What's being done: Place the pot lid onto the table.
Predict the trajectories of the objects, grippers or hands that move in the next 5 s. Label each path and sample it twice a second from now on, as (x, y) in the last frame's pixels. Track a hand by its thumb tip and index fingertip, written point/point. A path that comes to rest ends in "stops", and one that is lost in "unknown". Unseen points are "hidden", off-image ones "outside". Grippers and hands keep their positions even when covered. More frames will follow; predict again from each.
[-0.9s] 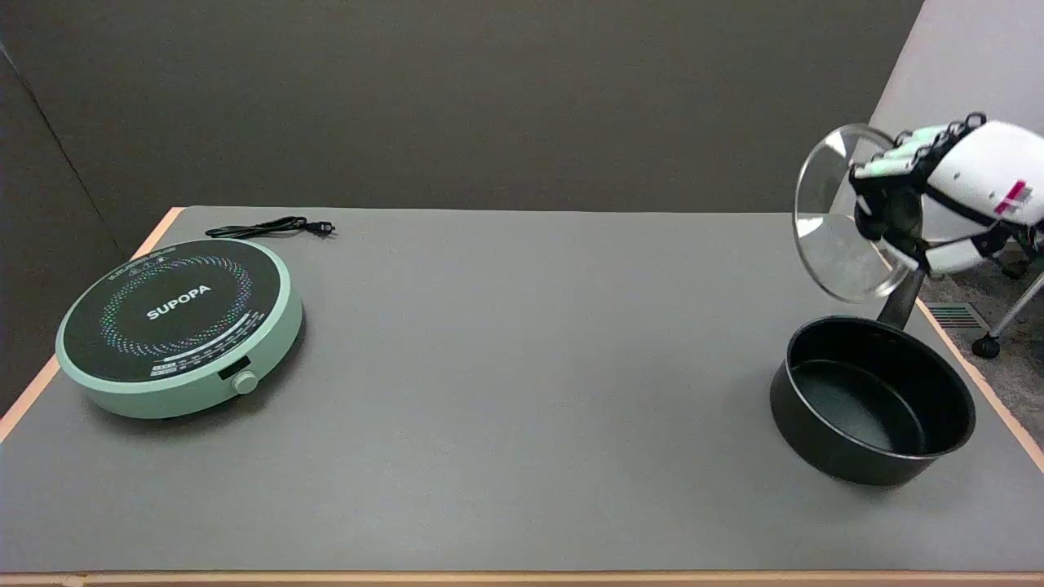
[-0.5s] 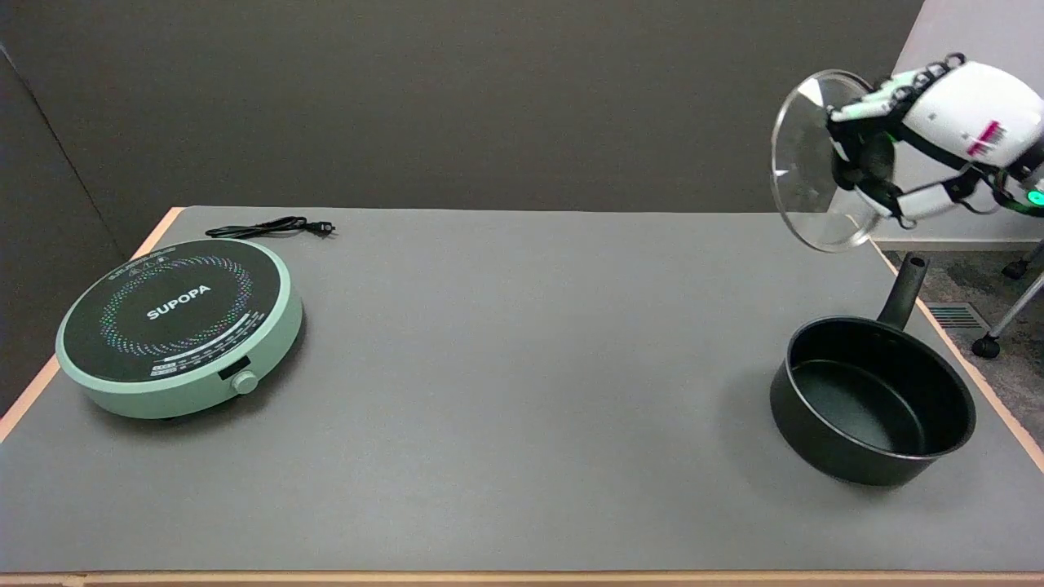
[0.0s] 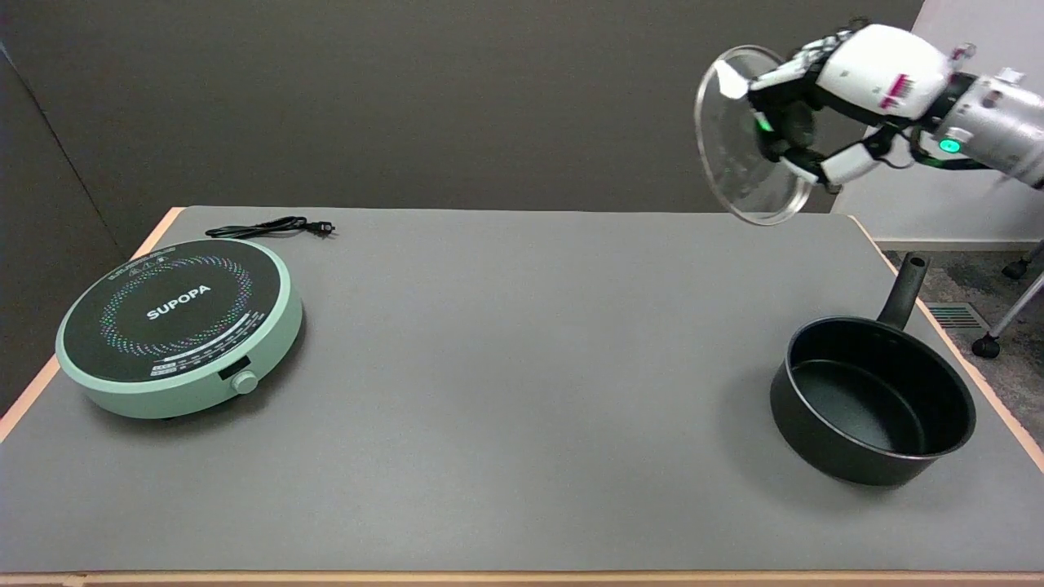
glass pot lid with black knob: (755, 135) (672, 192) (656, 225) (639, 258) (625, 283) (616, 295) (611, 300) (602, 299) (595, 302) stops
white five-fingered robot hand: (783, 160)/(767, 143) (701, 205)/(682, 196) (684, 231)/(660, 225) (666, 257)/(638, 255) (649, 278)/(617, 276) (636, 290)/(602, 285) (629, 294)/(595, 289) (622, 292)/(587, 287) (613, 294)/(579, 290) (609, 297)/(575, 291) (605, 298)/(573, 292)

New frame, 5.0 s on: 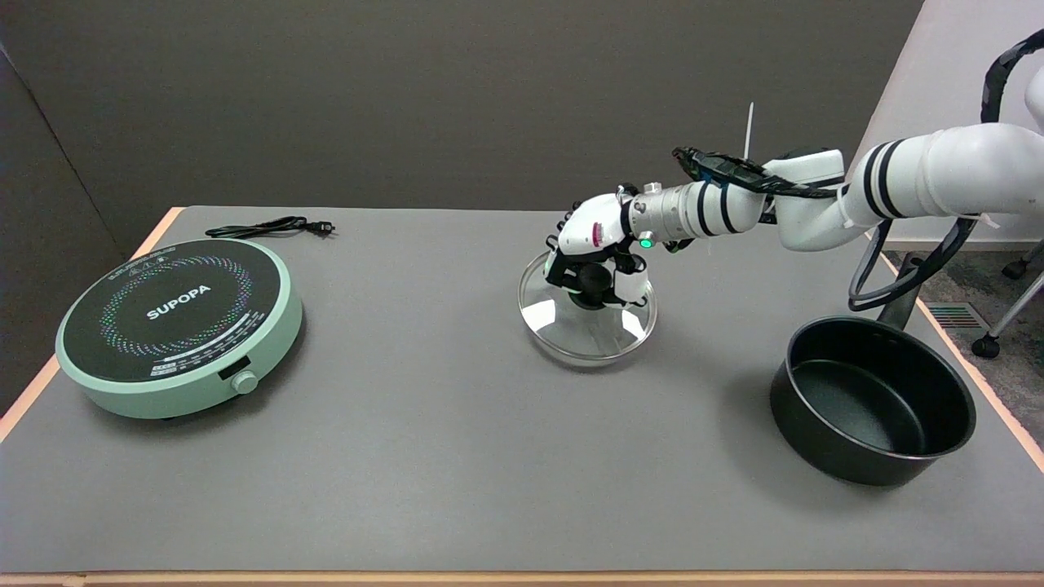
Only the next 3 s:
glass pot lid with black knob: (587, 305) (583, 311) (578, 318) stops
white five-fingered robot hand: (605, 298)/(573, 292) (596, 305)/(550, 275) (587, 312)/(527, 258) (577, 302)/(514, 230) (568, 223)/(542, 158) (672, 126)/(661, 117) (734, 67)/(732, 93)

